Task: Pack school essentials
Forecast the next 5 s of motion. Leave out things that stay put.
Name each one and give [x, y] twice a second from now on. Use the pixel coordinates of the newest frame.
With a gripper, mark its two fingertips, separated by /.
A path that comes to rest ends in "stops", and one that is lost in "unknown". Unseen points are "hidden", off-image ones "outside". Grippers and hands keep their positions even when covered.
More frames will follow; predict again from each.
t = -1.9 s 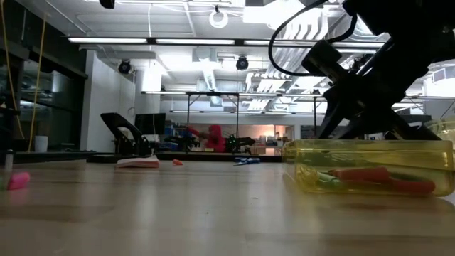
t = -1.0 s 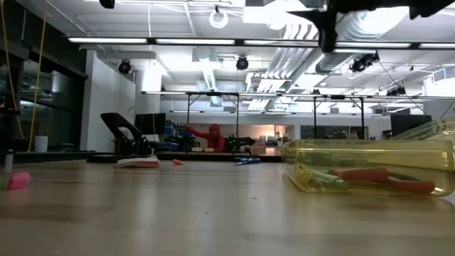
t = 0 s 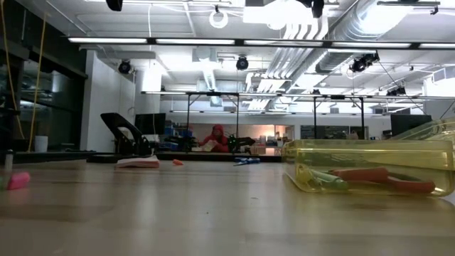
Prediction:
blue scissors: [247, 161] [247, 161] [247, 161] [248, 161] [252, 161] [247, 116] [234, 41] hidden hidden hidden [315, 101]
robot's right gripper: outside [261, 18]/[266, 30] [259, 120]/[269, 122] [257, 149]/[266, 149] [263, 163]/[269, 163] [262, 154]/[262, 154] [234, 41]/[234, 41] outside outside [285, 41]/[285, 41] [326, 126]/[326, 126]

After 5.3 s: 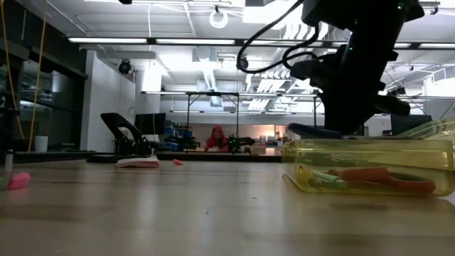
blue scissors: [328, 135] [334, 148] [341, 161] [342, 161] [347, 164] stops
robot's left gripper: outside outside outside outside outside outside outside outside outside [95, 83]/[50, 74] [74, 148]/[18, 144]
robot's right gripper: [330, 146]/[330, 146] [326, 150]/[332, 151] [307, 109]/[311, 113] [368, 148]/[368, 148] [378, 155]/[378, 155] [275, 13]/[275, 13] outside outside outside outside outside

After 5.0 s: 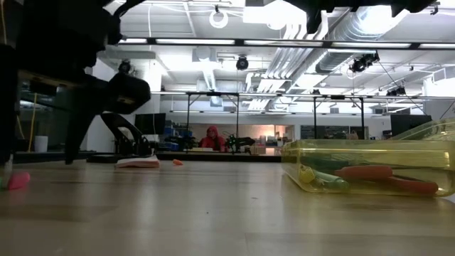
pink cap eraser: [18, 181] [22, 181] [38, 180] [54, 179] [86, 124] hidden hidden hidden hidden hidden [243, 1]
robot's left gripper: [74, 148]/[18, 144] [74, 169]/[17, 169] [78, 173]/[40, 174] [73, 173]/[60, 174] [72, 136]/[63, 135] [167, 1]/outside outside outside outside outside outside
robot's right gripper: outside outside outside outside [273, 0]/[273, 0] [273, 4]/[273, 4] [273, 3]/[273, 3] [266, 4]/[266, 4] [214, 8]/[217, 13] [193, 0]/[198, 4] [194, 1]/[198, 4]

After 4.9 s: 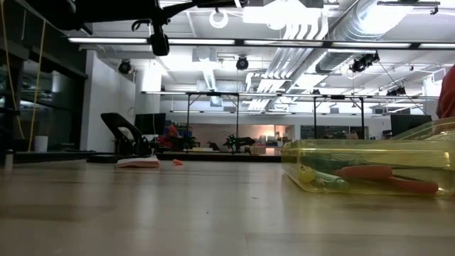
pink cap eraser: [243, 1] [243, 1] [243, 2] [244, 2] [244, 3] hidden hidden hidden [324, 92] [325, 141] [341, 174]
robot's left gripper: outside outside outside outside [198, 3]/outside outside outside outside stops
robot's right gripper: [194, 2]/[198, 4] [195, 2]/[196, 3] [195, 4]/[196, 5] [196, 6]/[197, 7] outside outside [275, 9]/[275, 9] [284, 12]/[284, 12] [332, 118]/[332, 118] [330, 146]/[328, 148] [303, 63]/[295, 79]

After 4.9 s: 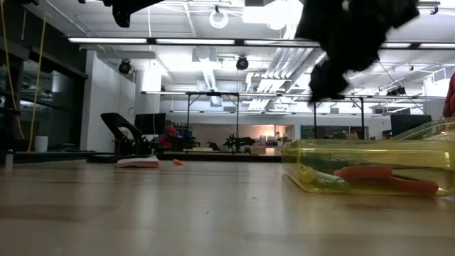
robot's left gripper: outside outside outside [173, 60]/[176, 57] [182, 129]/[183, 128] [178, 150]/[178, 150] [179, 155]/[179, 155] [182, 146]/[181, 146] [209, 37]/[209, 37] outside outside
robot's right gripper: [321, 95]/[311, 110] outside outside outside outside outside outside outside outside outside outside

